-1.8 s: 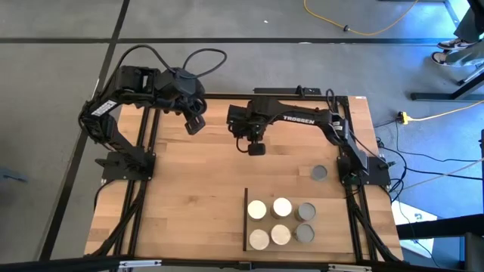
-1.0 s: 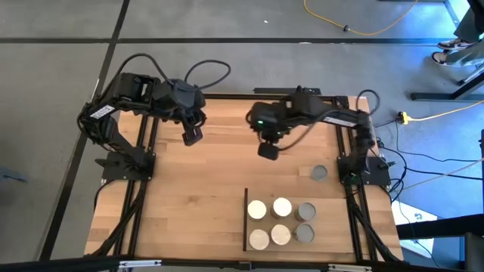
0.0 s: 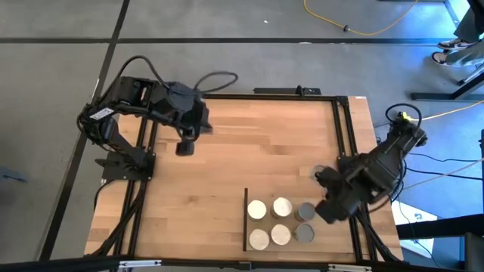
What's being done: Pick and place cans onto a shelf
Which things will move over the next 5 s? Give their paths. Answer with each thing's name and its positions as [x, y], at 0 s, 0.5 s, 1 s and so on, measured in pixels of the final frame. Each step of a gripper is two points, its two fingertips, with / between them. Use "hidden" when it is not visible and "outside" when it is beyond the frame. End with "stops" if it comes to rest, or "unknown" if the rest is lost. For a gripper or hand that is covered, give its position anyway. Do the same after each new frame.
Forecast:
robot's left gripper: [213, 127]/[213, 130] [217, 144]/[216, 146] [219, 141]/[218, 144] [219, 141]/[218, 144] [219, 141]/[218, 144] [217, 142]/[217, 145] [221, 130]/[221, 132] [225, 131]/[225, 133] stops
robot's right gripper: [327, 199]/[327, 199] [339, 223]/[339, 223] [328, 239]/[328, 239] [328, 243]/[330, 242] [325, 241]/[326, 238] [332, 212]/[334, 210] [328, 189]/[331, 187] [328, 168]/[331, 167] [321, 165]/[323, 164] [320, 164]/[322, 163] [324, 168]/[326, 167]

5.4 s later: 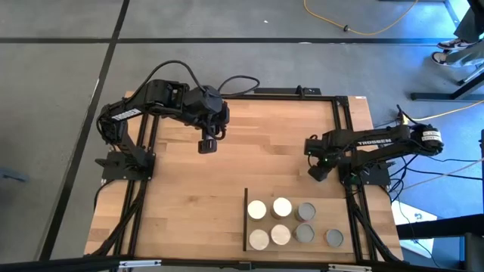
can with grey lid: [318, 173] hidden hidden hidden hidden hidden hidden [330, 213] stops
robot's left gripper: [226, 127]/[226, 129] [225, 139]/[225, 141] [224, 149]/[223, 151] [225, 148]/[224, 151] [225, 148]/[224, 151] [225, 148]/[224, 151] [223, 147]/[222, 149] [222, 145]/[222, 148] [218, 137]/[218, 137] [183, 123]/[183, 123] [121, 117]/[121, 117]
robot's right gripper: [324, 170]/[325, 170] [321, 170]/[321, 170] [331, 188]/[331, 188] [338, 208]/[338, 208] [338, 209]/[338, 209] [336, 210]/[339, 207] [322, 198]/[324, 195] [320, 186]/[320, 186] [320, 179]/[320, 179] [325, 139]/[326, 139] [342, 127]/[342, 127]

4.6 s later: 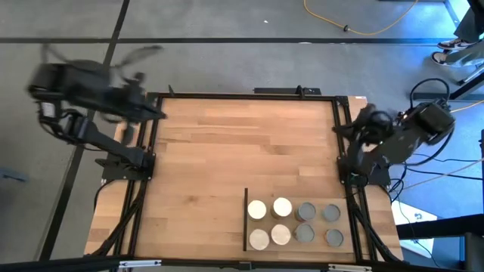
robot's left gripper: [171, 118]/[171, 118] [113, 119]/[113, 119] [104, 136]/[104, 136] [116, 148]/[116, 148] [125, 150]/[125, 150] [152, 155]/[152, 155] [175, 163]/[175, 163] [189, 164]/[189, 164] [191, 162]/[191, 162] stops
robot's right gripper: [331, 131]/[331, 131] [343, 129]/[343, 129] [361, 137]/[361, 137] [357, 144]/[357, 144] [352, 149]/[352, 149] [342, 157]/[342, 157] [327, 170]/[327, 170] [319, 176]/[319, 176] [313, 181]/[313, 181] stops

